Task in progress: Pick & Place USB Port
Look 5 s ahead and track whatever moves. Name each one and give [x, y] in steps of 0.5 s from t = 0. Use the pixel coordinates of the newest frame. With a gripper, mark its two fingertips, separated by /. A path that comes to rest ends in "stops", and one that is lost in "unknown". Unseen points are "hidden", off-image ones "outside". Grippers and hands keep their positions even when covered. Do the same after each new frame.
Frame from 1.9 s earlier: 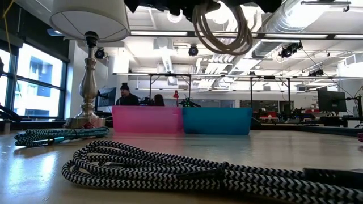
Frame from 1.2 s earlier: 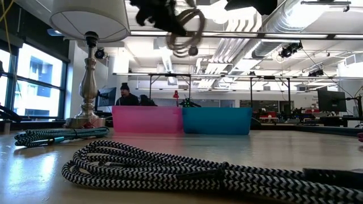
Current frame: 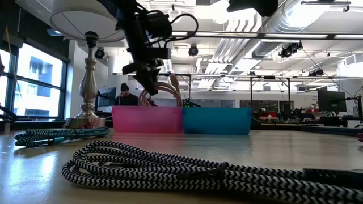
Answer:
beige coiled cable: [161, 96] [157, 104] hidden hidden hidden hidden hidden hidden hidden hidden hidden
dark red bundled cable: [361, 137] [361, 137] [361, 137] [361, 137] [361, 137] [361, 137] [361, 137] [361, 137] [359, 137] [357, 136] [344, 128]
robot's left gripper: [155, 93]/[153, 95] [152, 93]/[150, 95] [149, 94]/[146, 95] [125, 77]/[122, 77] [116, 84]/[113, 84] [115, 88]/[112, 88] [116, 89]/[113, 89] [118, 90]/[115, 90] [119, 90]/[116, 90] [118, 93]/[115, 93] [109, 104]/[105, 104]
robot's right gripper: [228, 10]/[231, 4] [229, 11]/[231, 5] [230, 13]/[232, 7] outside [317, 36]/[316, 43] [360, 77]/[360, 86] outside outside outside outside outside

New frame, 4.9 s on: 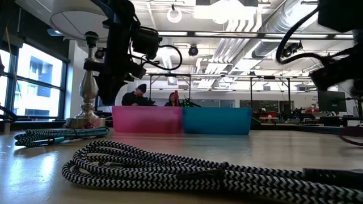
dark red bundled cable: [355, 135] [274, 77] [233, 79] [222, 82] hidden hidden hidden hidden hidden hidden hidden
robot's left gripper: [109, 104]/[105, 104] [117, 99]/[112, 99] [114, 92]/[108, 93] [113, 92]/[108, 92] [112, 92]/[107, 92] [117, 91]/[112, 92] [118, 92]/[114, 93] [119, 92]/[114, 93] [121, 92]/[116, 93] stops
robot's right gripper: outside [269, 73]/[269, 73] [225, 79]/[225, 79] [213, 80]/[216, 80] [223, 83]/[228, 82] [287, 63]/[289, 69] outside outside outside outside outside

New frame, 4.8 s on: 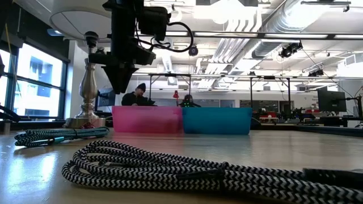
teal braided cable: hidden hidden hidden hidden hidden hidden hidden hidden [290, 57] [254, 80] [218, 103]
robot's left gripper: [122, 92]/[118, 94] [123, 93]/[118, 94] [114, 103]/[109, 105] [117, 104]/[112, 105] [117, 104]/[112, 105] [118, 104]/[112, 105] [119, 104]/[114, 106] [118, 104]/[113, 106] [119, 104]/[114, 106] [125, 103]/[120, 105] [125, 104]/[120, 106]
robot's right gripper: outside outside outside outside outside outside outside outside [266, 43]/[266, 43] [223, 64]/[224, 64] [219, 87]/[221, 88]

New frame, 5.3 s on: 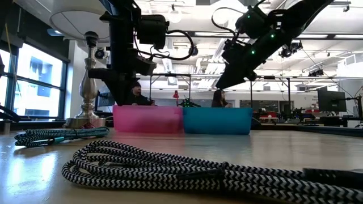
robot's left gripper: [124, 103]/[120, 104] [111, 68]/[108, 67] [111, 62]/[106, 60] [115, 63]/[109, 63] [103, 72]/[97, 72] [106, 71]/[95, 71] [104, 75]/[90, 72] [85, 82]/[70, 78] [83, 98]/[67, 95] [96, 102]/[81, 101] [89, 108]/[73, 106]
robot's right gripper: [216, 86]/[219, 87] [208, 76]/[211, 77] [208, 70]/[207, 74] [208, 70]/[207, 74] [209, 72]/[208, 76] [209, 70]/[207, 75] [213, 76]/[210, 80] [215, 78]/[212, 82] [213, 76]/[211, 80] [214, 75]/[210, 79] [215, 77]/[212, 81]

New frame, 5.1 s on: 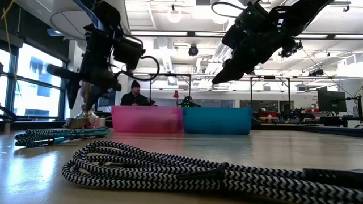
red bundled cable: [87, 126] [87, 126] [87, 126] [87, 126] [83, 126] [85, 107] [125, 42] [157, 5] [171, 10] [180, 16] [187, 21]
robot's left gripper: [86, 109]/[71, 107] [91, 115]/[76, 114] [92, 122]/[77, 122] [91, 128]/[77, 129] [84, 127]/[83, 127] [86, 107]/[85, 108] [133, 22]/[133, 22] outside outside outside/[177, 0] [184, 8]/[183, 8]
robot's right gripper: [215, 77]/[212, 81] [215, 77]/[211, 81] [215, 76]/[211, 80] [214, 74]/[210, 78] [214, 74]/[210, 78] [214, 73]/[209, 76] [217, 69]/[207, 68] [195, 44]/[193, 40] [191, 25]/[190, 21] [192, 22]/[190, 18] [192, 20]/[190, 18]

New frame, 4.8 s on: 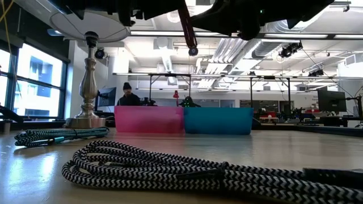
red bundled cable: [185, 19] [189, 25] [190, 27] [196, 40] [206, 60] [216, 80] hidden hidden hidden hidden hidden
robot's left gripper: [183, 4]/[183, 4] [187, 20]/[187, 20] [189, 15]/[188, 15] [189, 18]/[188, 20] [182, 8]/[181, 10] [169, 13]/[168, 16] [169, 15]/[168, 17] [156, 17]/[153, 18] [102, 8]/[91, 3] [57, 36]/[35, 29] [41, 62]/[19, 58]
robot's right gripper: [192, 21]/[190, 18] [193, 22]/[190, 20] [192, 31]/[191, 30] [190, 42]/[190, 42] [202, 60]/[202, 60] [224, 88]/[224, 87] [223, 92]/[225, 91] [218, 92]/[223, 89] [204, 78]/[207, 77] [198, 69]/[199, 68] [197, 67]/[198, 67]

